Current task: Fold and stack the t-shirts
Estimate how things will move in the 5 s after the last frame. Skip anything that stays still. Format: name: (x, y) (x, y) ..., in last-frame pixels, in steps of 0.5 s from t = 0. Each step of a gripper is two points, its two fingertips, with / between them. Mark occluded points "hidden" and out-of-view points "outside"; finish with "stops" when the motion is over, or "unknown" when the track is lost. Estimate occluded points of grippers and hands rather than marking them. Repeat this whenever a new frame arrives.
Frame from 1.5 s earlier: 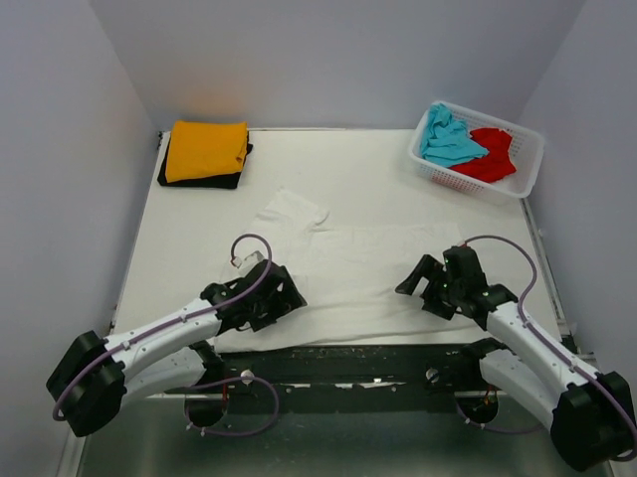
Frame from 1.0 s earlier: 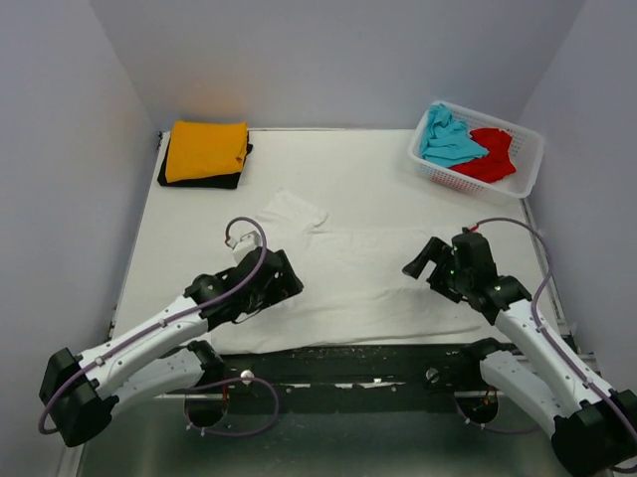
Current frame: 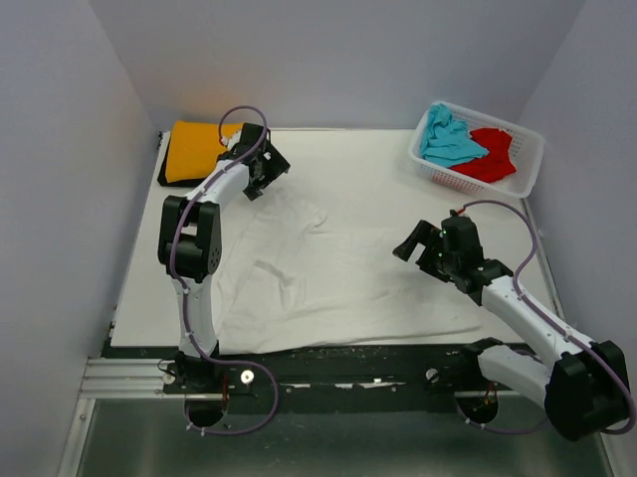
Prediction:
robot's left gripper: (261, 192)/(283, 171) (264, 208)/(287, 189) (270, 214)/(296, 198) (273, 210)/(301, 199) (268, 192)/(296, 183) (268, 202)/(294, 188) (267, 207)/(293, 192) (277, 211)/(303, 198) (288, 212)/(297, 208) (294, 216)/(301, 214) (296, 219)/(297, 219)
robot's right gripper: (396, 250)/(422, 265) (397, 249)/(423, 263) (399, 248)/(426, 262) (398, 249)/(426, 263) (397, 249)/(425, 262) (396, 245)/(423, 258) (391, 234)/(418, 247) (390, 235)/(417, 248) (393, 230)/(420, 244) (405, 227)/(434, 240) (412, 227)/(441, 240)

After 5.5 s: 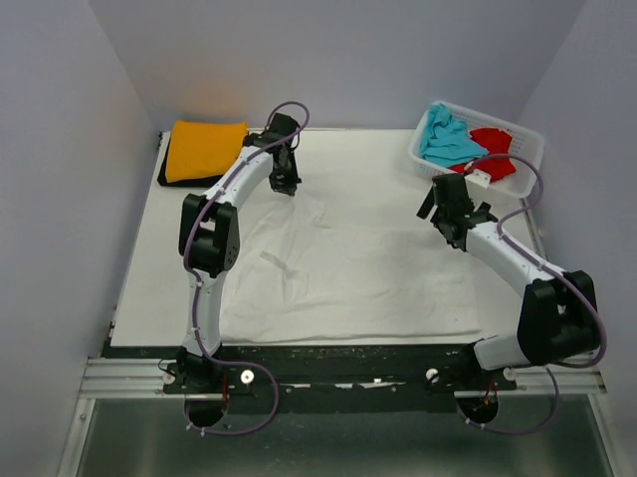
white t-shirt: (339, 276) (339, 276) (340, 271) (340, 264) (342, 264) (343, 265) (348, 270) (351, 278) (353, 282) (355, 283) (350, 283)
robot's left gripper: (291, 193)/(291, 193) (286, 196)/(286, 195) (285, 199)/(285, 199) (282, 185)/(282, 185) (287, 190)/(288, 190) (294, 209)/(295, 209) (287, 239)/(287, 239) (269, 250)/(269, 250) (266, 258)/(267, 258) (267, 302)/(271, 301) (263, 290)/(296, 284)
robot's right gripper: (431, 211)/(461, 227) (451, 215)/(477, 231) (460, 227)/(471, 235) (461, 219)/(462, 220) (454, 215)/(454, 215) (451, 220)/(451, 221) (463, 233)/(463, 233) (476, 227)/(476, 227) (473, 224)/(474, 224) (469, 229)/(485, 236) (449, 211)/(478, 231)

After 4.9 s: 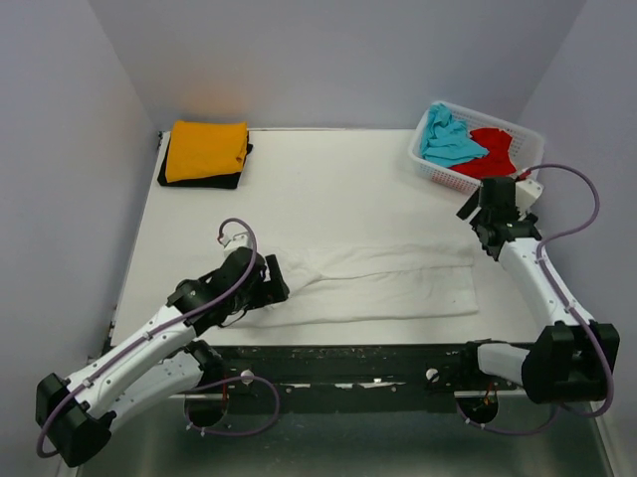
white t-shirt: (350, 284) (349, 276) (359, 263) (343, 262) (337, 262) (336, 262) (336, 248) (341, 233) stops
robot's left gripper: (253, 298)/(287, 291) (281, 270)/(310, 256) (325, 181)/(346, 162) (332, 176)/(346, 153) (332, 171)/(345, 147) (294, 167)/(316, 152) (269, 270)/(297, 256) (281, 277)/(310, 269) (295, 312)/(322, 307) (311, 325)/(314, 325) (312, 326)/(313, 326)
robot's right gripper: (470, 214)/(500, 235) (403, 242)/(427, 257) (380, 278)/(402, 289) (349, 308)/(370, 312) (330, 295)/(356, 290) (320, 222)/(351, 220) (309, 201)/(338, 199) (319, 177)/(348, 183) (351, 206)/(382, 214) (365, 286)/(391, 295) (374, 313)/(391, 320)

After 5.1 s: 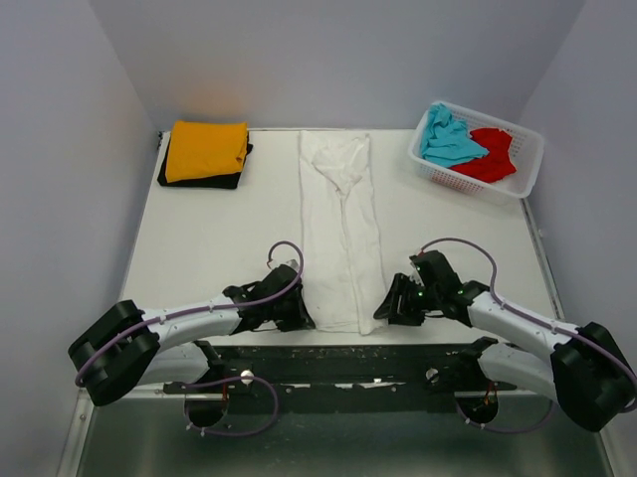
white t-shirt: (342, 231) (341, 240) (340, 221) (339, 203) (339, 199) (339, 198) (339, 198) (339, 198) (339, 198) (339, 198) (352, 225)
robot's left gripper: (313, 326)/(313, 325) (310, 335)/(310, 335) (325, 286)/(325, 286) (313, 213)/(314, 213) (308, 199)/(308, 199) (293, 190)/(321, 181) (287, 258)/(314, 249) (296, 260)/(309, 253) (307, 251)/(308, 250) (309, 251)/(310, 251) (319, 284)/(319, 284)
robot's right gripper: (375, 316)/(388, 321) (381, 326)/(381, 327) (369, 274)/(370, 275) (368, 213)/(368, 213) (370, 199)/(371, 200) (357, 178)/(384, 189) (369, 234)/(394, 246) (371, 242)/(395, 256) (370, 241)/(392, 255) (375, 250)/(379, 252) (388, 288)/(389, 288)

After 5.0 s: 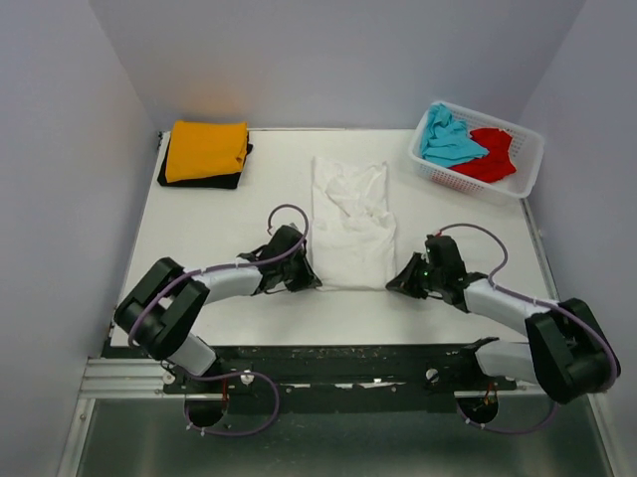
white t-shirt: (352, 226) (347, 273) (342, 249) (340, 233) (338, 220) (331, 211) (330, 210) (331, 212) (335, 230) (337, 260) (339, 261)
robot's left gripper: (319, 284)/(319, 284) (321, 341)/(322, 341) (322, 283)/(322, 283) (305, 220)/(306, 220) (303, 192)/(304, 192) (293, 185)/(294, 185) (278, 194)/(303, 178) (314, 214)/(336, 199) (310, 248)/(333, 234) (301, 276)/(330, 270) (282, 259)/(306, 252)
robot's right gripper: (388, 287)/(389, 288) (400, 331)/(401, 331) (399, 269)/(400, 269) (386, 206)/(387, 206) (382, 185)/(383, 186) (365, 176)/(366, 176) (347, 165)/(369, 173) (342, 197)/(354, 209) (350, 230)/(362, 242) (365, 249)/(384, 257) (372, 251)/(395, 258)

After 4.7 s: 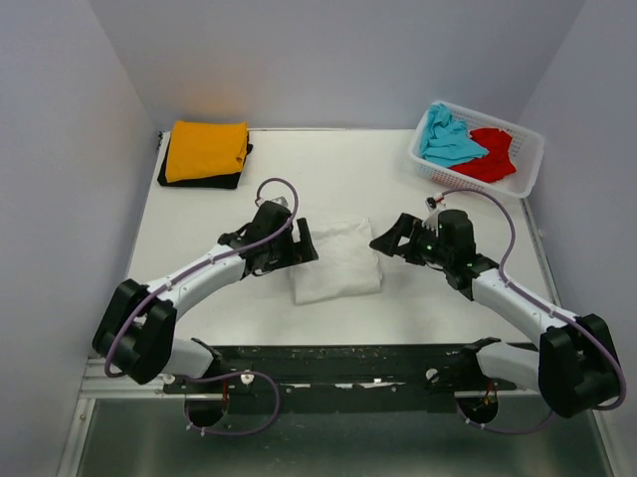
white t-shirt: (337, 260) (341, 261) (322, 241) (282, 181) (254, 127) (248, 118) (223, 141) (217, 142) (214, 142) stops
robot's left gripper: (285, 263)/(316, 256) (298, 256)/(311, 253) (299, 228)/(300, 228) (252, 154)/(252, 155) (226, 104)/(227, 104) (217, 97)/(218, 97) (196, 123)/(197, 123) (186, 127)/(187, 127) (178, 125)/(184, 125) (161, 117)/(193, 112) (225, 163)/(258, 155)
robot's right gripper: (371, 244)/(393, 250) (375, 251)/(398, 258) (380, 246)/(405, 252) (385, 246)/(412, 252) (389, 247)/(416, 254) (391, 248)/(419, 256) (393, 249)/(422, 257) (393, 252)/(423, 260) (394, 250)/(424, 259) (398, 243)/(428, 253) (409, 237)/(439, 247)

